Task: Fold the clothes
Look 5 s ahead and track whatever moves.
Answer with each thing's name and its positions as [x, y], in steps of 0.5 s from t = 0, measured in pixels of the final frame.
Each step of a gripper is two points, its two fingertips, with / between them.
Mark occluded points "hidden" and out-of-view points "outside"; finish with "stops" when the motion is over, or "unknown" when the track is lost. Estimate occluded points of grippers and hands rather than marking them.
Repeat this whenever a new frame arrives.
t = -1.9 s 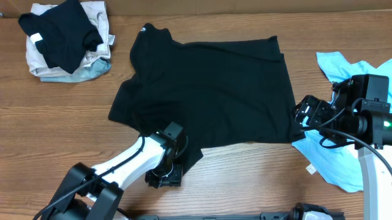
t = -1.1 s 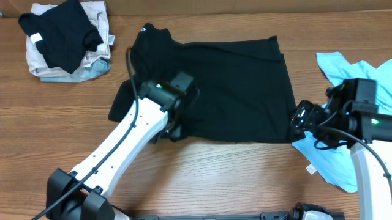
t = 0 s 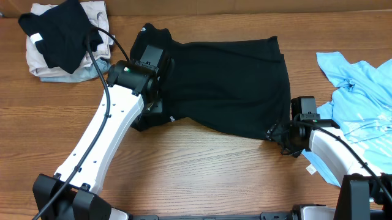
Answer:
robot's left gripper: [139, 106]/[139, 106] [139, 105]/[139, 105] [137, 107]/[137, 107] [135, 122]/[136, 122] [150, 91]/[150, 91] [151, 83]/[152, 83] [147, 73]/[147, 73] [137, 82]/[160, 77] [135, 38]/[166, 39] [137, 13]/[166, 16] [139, 23]/[164, 28]
robot's right gripper: [269, 135]/[285, 146] [280, 132]/[282, 134] [302, 123]/[302, 123] [308, 137]/[308, 137] [303, 116]/[304, 116] [300, 103]/[300, 103] [299, 95]/[299, 95] [288, 95]/[299, 102] [294, 58]/[313, 68] stops

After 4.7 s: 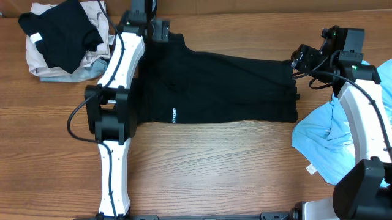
black T-shirt with white logo: [208, 87] [208, 87] [208, 87] [208, 87] [208, 87] [208, 87] [208, 87] [208, 88] [207, 88] [206, 93] [205, 99]
robot's left gripper: [137, 26]/[163, 29] [144, 32]/[168, 37] [158, 31]/[158, 31] [153, 23]/[153, 23] [155, 26]/[155, 26] [155, 26]/[155, 26] [155, 26]/[155, 26] [155, 27]/[155, 27] [154, 31]/[154, 31] [145, 52]/[145, 52] [141, 92]/[150, 94]
robot's right gripper: [292, 57]/[314, 66] [292, 57]/[314, 66] [292, 57]/[314, 65] [279, 61]/[298, 68] [280, 71]/[291, 75] [286, 70]/[286, 70] [287, 72]/[288, 73] [287, 73]/[288, 73] [292, 57]/[292, 57] [298, 71]/[298, 71] [296, 95]/[310, 102]

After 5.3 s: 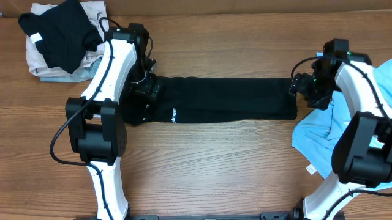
black T-shirt with white logo: [204, 100] [204, 100] [228, 100] [223, 100] [217, 100] [216, 100] [216, 100] [216, 100] [208, 97] [205, 95] [220, 95]
robot's left gripper: [130, 95]/[155, 100] [125, 38]/[156, 44] [115, 30]/[148, 36] [109, 29]/[142, 35] [117, 43]/[147, 47] [142, 89]/[167, 93] [147, 104]/[168, 111] [160, 115]/[160, 115] [149, 86]/[149, 86] [158, 73]/[158, 73] [243, 71]/[243, 71]
robot's right gripper: [288, 95]/[308, 105] [281, 107]/[286, 109] [321, 95]/[322, 96] [276, 92]/[276, 92] [225, 102]/[240, 101] [255, 93]/[274, 97] [259, 91]/[278, 96] [256, 91]/[271, 94] [253, 93]/[255, 93] [246, 113]/[246, 113] [246, 113]/[246, 113]

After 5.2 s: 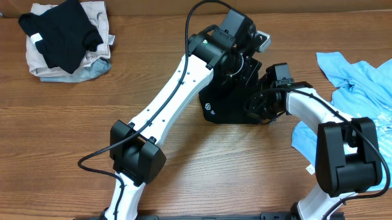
black T-shirt with white logo: [229, 95] [229, 95] [229, 95] [229, 95] [229, 95] [232, 98] [236, 101] [236, 101] [230, 97] [201, 77] [181, 65]
robot's left gripper: [255, 73]/[255, 73] [245, 62]/[267, 72] [184, 21]/[212, 23] [148, 32]/[175, 32] [147, 38]/[175, 39] [147, 38]/[174, 39] [149, 44]/[176, 46] [199, 81]/[218, 96] [219, 93]/[233, 112] [196, 80]/[209, 102] [170, 57]/[186, 78]
robot's right gripper: [247, 113]/[247, 113] [316, 49]/[323, 54] [252, 70]/[270, 70] [230, 88]/[245, 83] [240, 90]/[241, 90] [256, 121]/[257, 121] [258, 95]/[276, 100] [278, 82]/[302, 93] [283, 81]/[306, 93] stops

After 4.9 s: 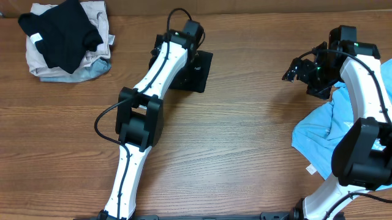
black T-shirt with white logo: [181, 65] [180, 64] [179, 62] [179, 62] [173, 57] [65, 23] hidden [29, 9] [39, 17] [50, 26] [54, 27]
robot's left gripper: [160, 58]/[176, 80] [194, 59]/[217, 71] [193, 71]/[216, 82] [196, 74]/[201, 76] [185, 59]/[185, 59] outside outside [11, 9]/[12, 9] [57, 12]/[65, 12] [65, 16]/[97, 16] outside

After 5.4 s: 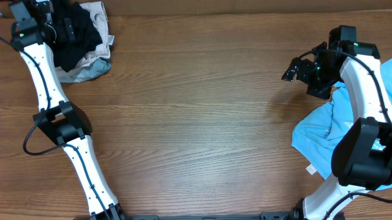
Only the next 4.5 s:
robot's left gripper: [51, 36]/[77, 30] [54, 37]/[80, 31] [48, 3]/outside [40, 1]/outside stops
robot's right gripper: [283, 79]/[307, 92] [284, 77]/[307, 89] [322, 29]/[357, 39] [326, 72]/[365, 79] [329, 63]/[369, 71] [301, 86]/[336, 86] [284, 120]/[315, 119] [282, 124]/[313, 123] stops

